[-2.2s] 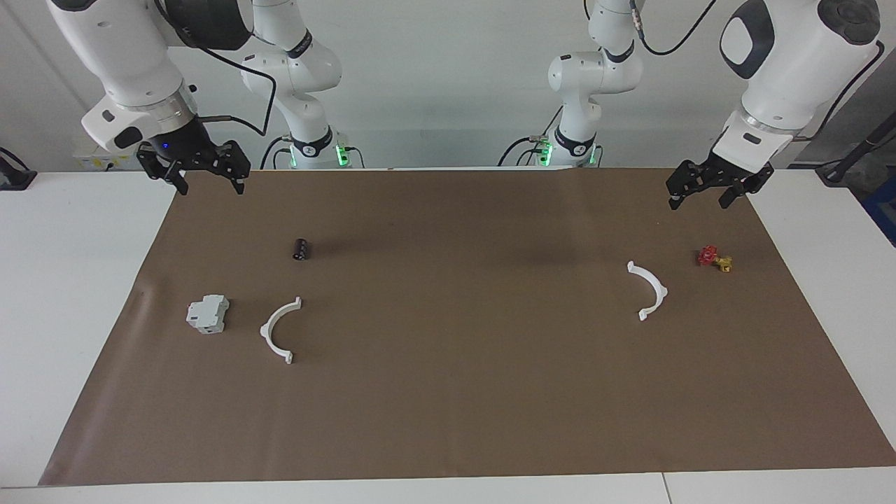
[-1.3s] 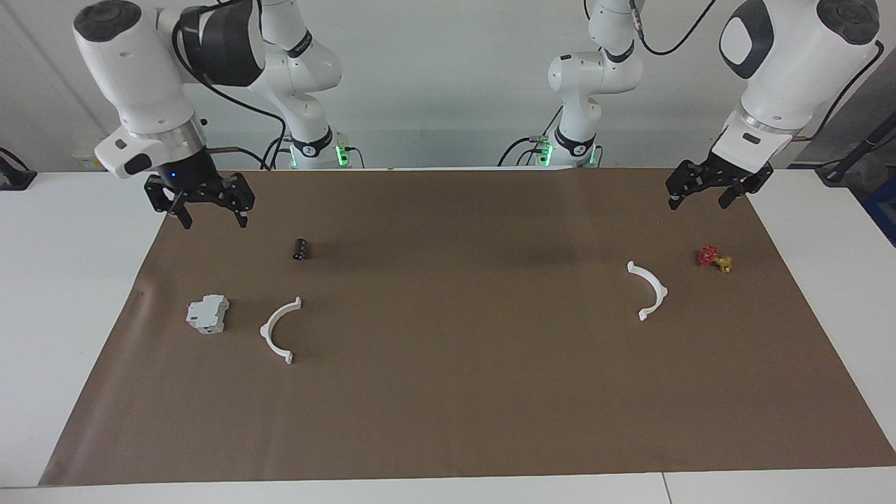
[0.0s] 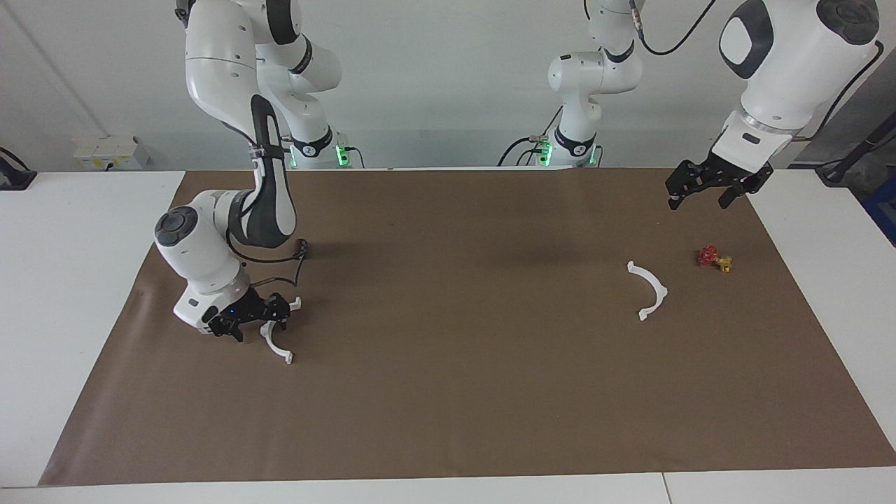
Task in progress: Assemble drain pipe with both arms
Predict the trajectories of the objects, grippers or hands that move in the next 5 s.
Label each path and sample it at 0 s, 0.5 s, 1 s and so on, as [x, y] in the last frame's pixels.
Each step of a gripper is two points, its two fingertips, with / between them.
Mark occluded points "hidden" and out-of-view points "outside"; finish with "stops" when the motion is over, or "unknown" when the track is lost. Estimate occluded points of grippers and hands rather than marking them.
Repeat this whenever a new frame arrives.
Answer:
white half-ring pipe clamp: [280, 330] [280, 330] [284, 329] [357, 318] [429, 291] [441, 290] stops
robot's right gripper: [241, 339]/[281, 328] [253, 341]/[274, 334] [263, 341]/[273, 338] [336, 323]/[346, 322] [409, 298]/[418, 297] [421, 298]/[429, 297] [422, 299]/[431, 298] [422, 299]/[430, 298] [416, 298]/[442, 294] [366, 282]/[410, 280] [257, 251]/[303, 254]

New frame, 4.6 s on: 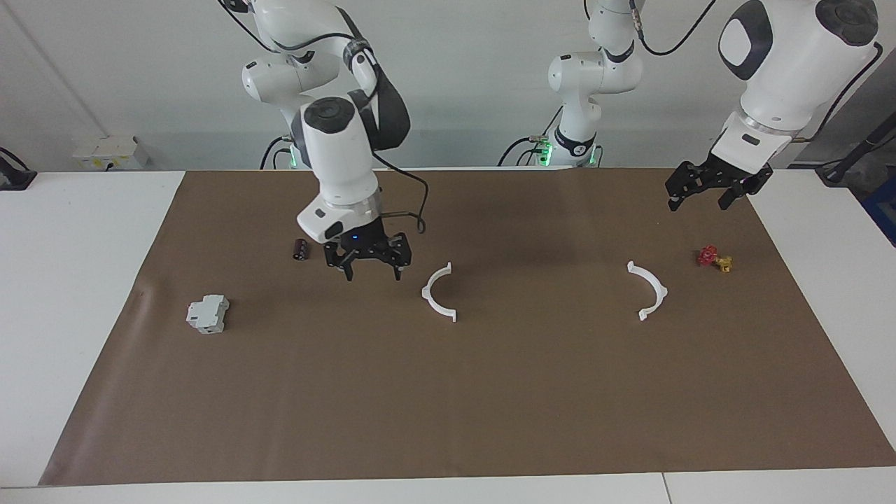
robot's left gripper: [678, 205]/[724, 203] [678, 205]/[724, 203] [678, 205]/[724, 203] [675, 216]/[721, 214] [680, 232]/[719, 226] [675, 236]/[712, 229] [663, 256]/[693, 244] [652, 271]/[679, 257] [640, 273]/[666, 259] stops
robot's right gripper: [352, 278]/[396, 278] [243, 245]/[291, 247] [182, 220]/[233, 222] [174, 212]/[226, 215] [163, 194]/[217, 198] [174, 186]/[227, 188] [185, 178]/[237, 181] stops

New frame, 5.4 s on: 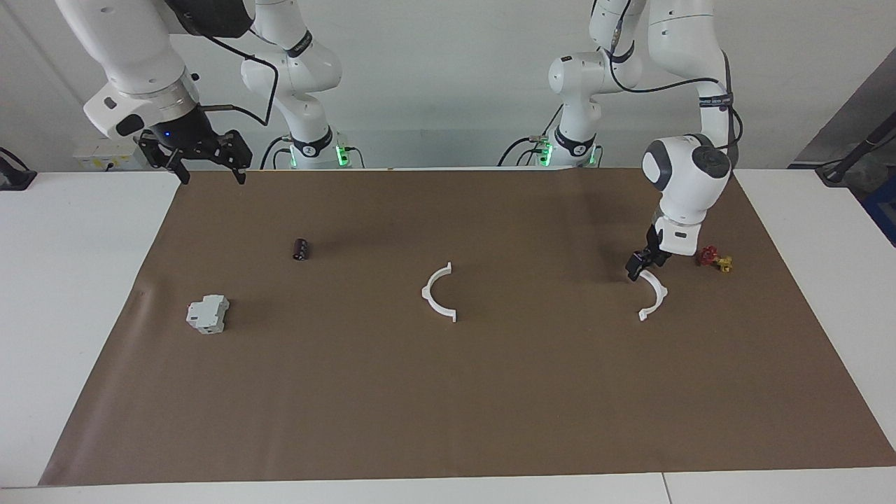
white half-ring pipe clamp: [650, 290] [649, 290] [640, 287] [618, 291] [559, 289] [522, 279] [500, 289] [487, 292] [481, 290] stops
robot's left gripper: [636, 278]/[660, 264] [637, 278]/[657, 267] [645, 275]/[646, 274] [616, 280]/[618, 278] [550, 273]/[551, 271] [516, 263]/[517, 262] [483, 276]/[484, 274] [481, 278]/[482, 276] [472, 274]/[473, 272] stops

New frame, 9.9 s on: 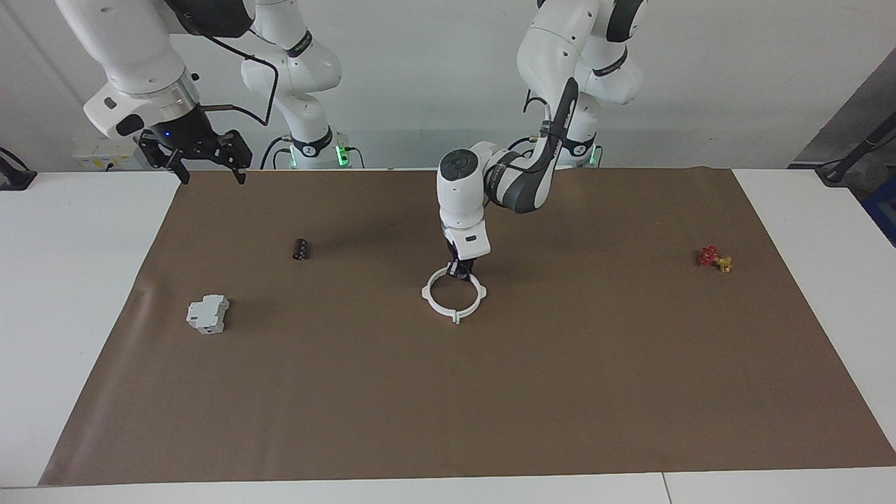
robot's left gripper: [465, 278]/[466, 276] [462, 281]/[468, 273] [457, 288]/[473, 262] [457, 288]/[473, 262] [460, 284]/[478, 257] [486, 259]/[505, 231] [516, 245]/[542, 219] [583, 215]/[616, 193] [652, 192]/[692, 179] [682, 179]/[725, 170] [687, 178]/[730, 169]

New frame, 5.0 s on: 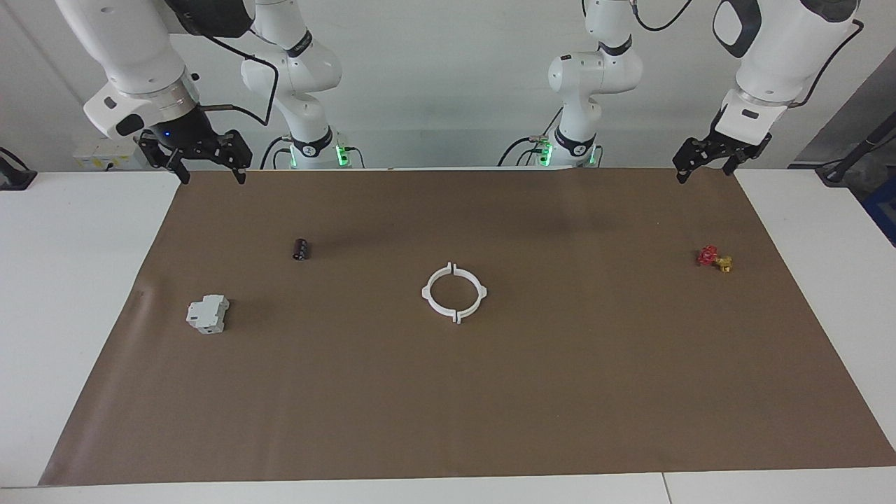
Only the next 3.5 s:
robot's left gripper: [686, 178]/[729, 169] [693, 188]/[737, 180] [694, 190]/[741, 185] [685, 196]/[731, 194] [685, 196]/[730, 194] [679, 196]/[725, 194] [668, 195]/[715, 195] [668, 197]/[713, 196]

